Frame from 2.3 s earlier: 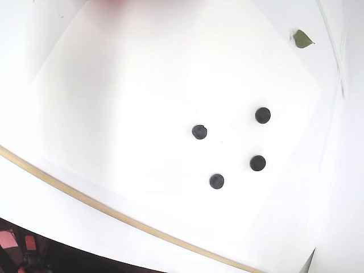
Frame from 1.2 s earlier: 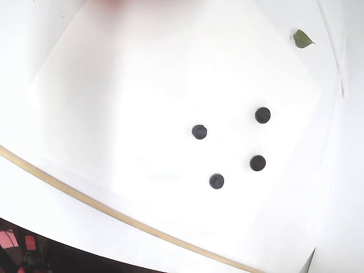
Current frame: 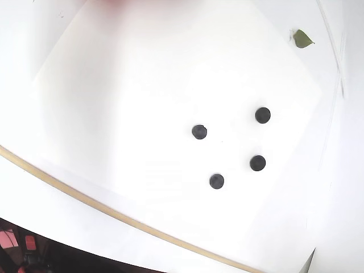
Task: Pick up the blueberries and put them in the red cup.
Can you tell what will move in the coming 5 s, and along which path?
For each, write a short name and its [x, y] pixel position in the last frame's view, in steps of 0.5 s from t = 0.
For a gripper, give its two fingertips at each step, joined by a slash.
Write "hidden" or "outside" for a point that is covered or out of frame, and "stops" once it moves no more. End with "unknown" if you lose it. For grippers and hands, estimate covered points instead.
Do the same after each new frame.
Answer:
black gripper with pink fingertips: outside outside outside outside outside outside [298, 261]/[307, 265] [285, 242]/[295, 247] [266, 235]/[279, 239] [263, 224]/[279, 227] [250, 218]/[268, 221]

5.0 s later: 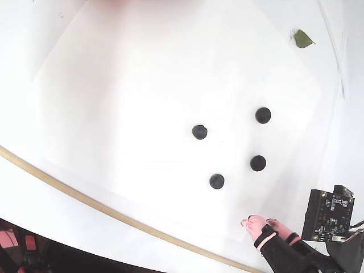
blueberry: [217, 181] [217, 181] [217, 181] [217, 181] [217, 181] [217, 181] [217, 181] [215, 181] [216, 180] [217, 180] [224, 177]
black gripper with pink fingertips: [250, 218]/[268, 221] [242, 212]/[263, 214] [231, 202]/[251, 205] [213, 199]/[234, 201] [213, 187]/[234, 190] [210, 181]/[232, 185] [207, 177]/[229, 182] [200, 174]/[224, 179] [203, 173]/[222, 177] [205, 173]/[223, 177] [211, 169]/[229, 173]

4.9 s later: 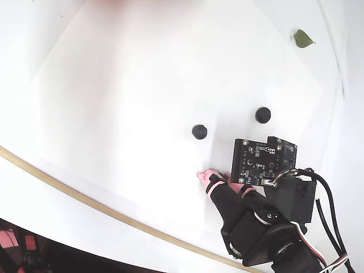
blueberry: [220, 179] [239, 167] [257, 149] [270, 127] hidden hidden hidden hidden hidden hidden hidden
black gripper with pink fingertips: [207, 172]/[225, 175] [226, 158]/[244, 162] [243, 139]/[262, 144] [254, 115]/[274, 121] [274, 72]/[295, 81] [267, 34]/[292, 46] [243, 8]/[273, 13] outside outside outside outside

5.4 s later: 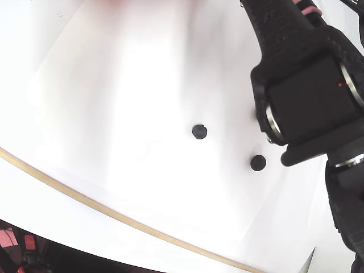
black gripper with pink fingertips: outside [246, 0]/[279, 11] [244, 37]/[276, 48] [238, 67]/[269, 77] [229, 91]/[260, 100] [221, 116]/[251, 122] [206, 130]/[235, 135] [192, 131]/[220, 136] [187, 126]/[214, 131] [184, 121]/[210, 126] [185, 119]/[208, 123]

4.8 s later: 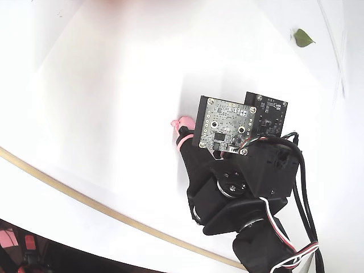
blueberry: hidden hidden hidden hidden hidden [218, 122] [232, 100] [246, 78] hidden hidden hidden
black gripper with pink fingertips: [184, 118]/[209, 123] [187, 119]/[208, 123] [184, 123]/[206, 126] [183, 125]/[203, 128] [191, 120]/[210, 123] [205, 110]/[225, 115] [218, 86]/[239, 92] [230, 62]/[253, 70] [234, 38]/[258, 47] [259, 7]/[286, 9] [240, 0]/[271, 0]

